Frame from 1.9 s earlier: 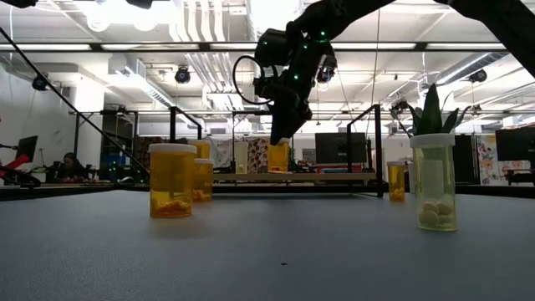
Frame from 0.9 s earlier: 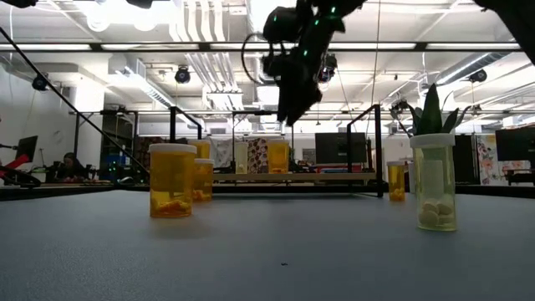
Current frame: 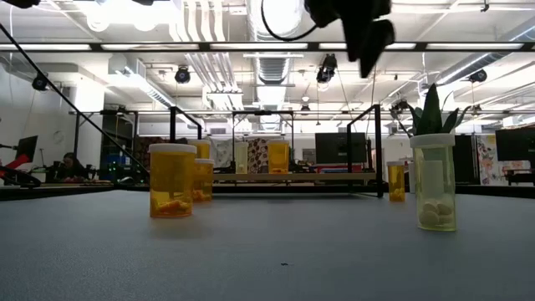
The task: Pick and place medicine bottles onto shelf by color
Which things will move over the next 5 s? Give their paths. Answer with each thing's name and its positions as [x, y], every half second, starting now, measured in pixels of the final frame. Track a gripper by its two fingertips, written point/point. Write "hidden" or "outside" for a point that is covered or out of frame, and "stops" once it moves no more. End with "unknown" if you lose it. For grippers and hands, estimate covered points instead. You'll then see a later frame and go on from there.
blue TUMS bottle: hidden hidden hidden hidden hidden hidden hidden [523, 71] [451, 61] [344, 75] [321, 101]
robot's right gripper: [356, 64]/[367, 79] [435, 68]/[452, 77] [523, 78]/outside outside outside outside outside outside [452, 38]/[447, 61] [343, 60]/[336, 72] [327, 91]/[321, 95]

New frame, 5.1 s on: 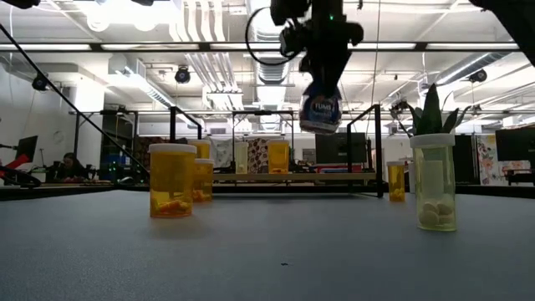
blue TUMS bottle: [321, 106] [339, 134] [344, 148] stops
robot's left gripper: outside outside outside outside outside outside outside outside outside [241, 66]/[248, 54] [203, 122]/[217, 117]
robot's right gripper: [328, 98]/[322, 101] [343, 125]/[339, 128] [349, 142]/[344, 143] [350, 143]/[343, 144] [349, 138]/[343, 139] [332, 98]/[330, 102] [338, 56]/[332, 66] [355, 60]/[343, 66] [388, 42]/[370, 49] [395, 38]/[376, 46] [400, 33]/[381, 42]

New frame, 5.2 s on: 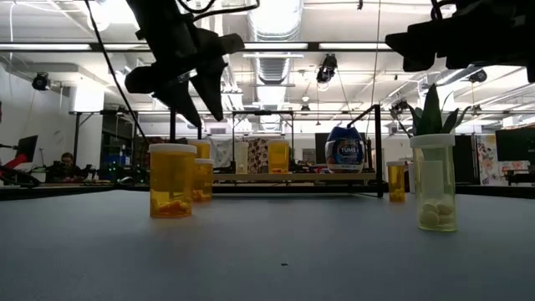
small amber pill bottle: [201, 181] [199, 181] [198, 181] [207, 170] [224, 153] [269, 84] [246, 118] [253, 130] [262, 146] [258, 155] [260, 159]
robot's left gripper: [200, 125]/[218, 119] [193, 154]/[220, 152] [184, 162]/[211, 162] [186, 169]/[207, 169] [218, 139]/[238, 131] [272, 63]/[284, 53] [237, 116]/[250, 114] [248, 117]/[260, 114] [258, 140]/[269, 140] [254, 145]/[265, 146] [253, 146]/[267, 146]
robot's right gripper: [406, 32]/[386, 41] [415, 33]/[394, 42] [415, 34]/[395, 43] [416, 37]/[395, 46] [416, 37]/[395, 46] [416, 38]/[395, 47] [416, 37]/[395, 45] [412, 40]/[392, 47] stops

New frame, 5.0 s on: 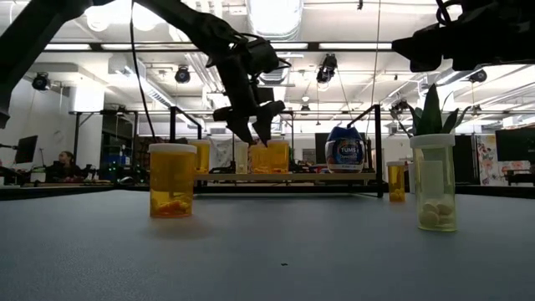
small amber pill bottle: [260, 159] [260, 159] [260, 159] [262, 159] [265, 159] [267, 159] [268, 159] stops
robot's left gripper: [253, 146]/[267, 146] [259, 128]/[267, 127] [261, 136]/[263, 136] [261, 145]/[263, 145] [271, 141]/[272, 141] [254, 141]/[255, 141] [255, 144]/[257, 145] [252, 136]/[253, 136] [252, 148]/[253, 148] [258, 146]/[259, 146] [262, 139]/[263, 139]

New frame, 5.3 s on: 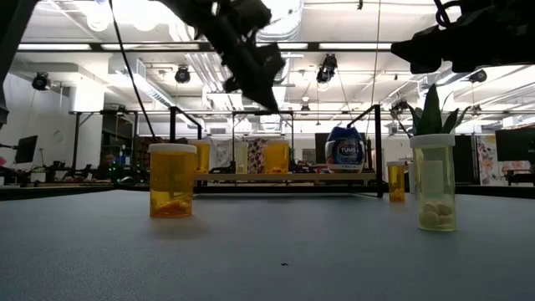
amber pill bottle with white cap: [171, 181] [171, 181] [171, 181] [171, 181] [171, 181] [171, 181] [171, 181] [171, 181] [171, 181] [171, 181] [182, 167]
robot's left gripper: [276, 110]/[277, 110] [281, 119]/[283, 119] [273, 137]/[274, 137] [270, 138]/[271, 138] [277, 114]/[279, 114] [288, 26]/[290, 24] [210, 51]/[213, 40] [175, 108]/[178, 87] [181, 141]/[175, 135] [170, 154]/[162, 152] [168, 154]/[163, 152]

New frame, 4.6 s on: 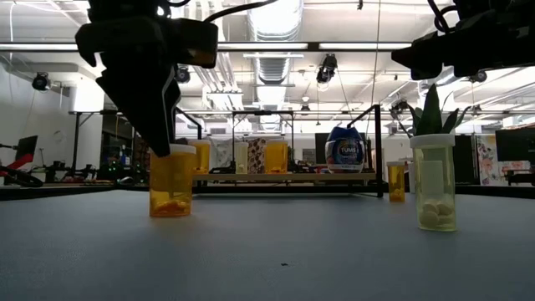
amber pill bottle with white cap: [171, 181] [191, 153] [235, 84] [251, 60] [241, 87] [232, 125] [230, 147] [228, 152] [225, 157] stops
robot's left gripper: [169, 154]/[162, 152] [168, 154]/[163, 152] [218, 82]/[222, 63] [246, 39]/[249, 25] [230, 77]/[236, 76] [219, 118]/[228, 119] [221, 138]/[231, 138] [219, 139]/[231, 139] [226, 132]/[239, 131] [235, 128]/[236, 128] [233, 138]/[233, 138]

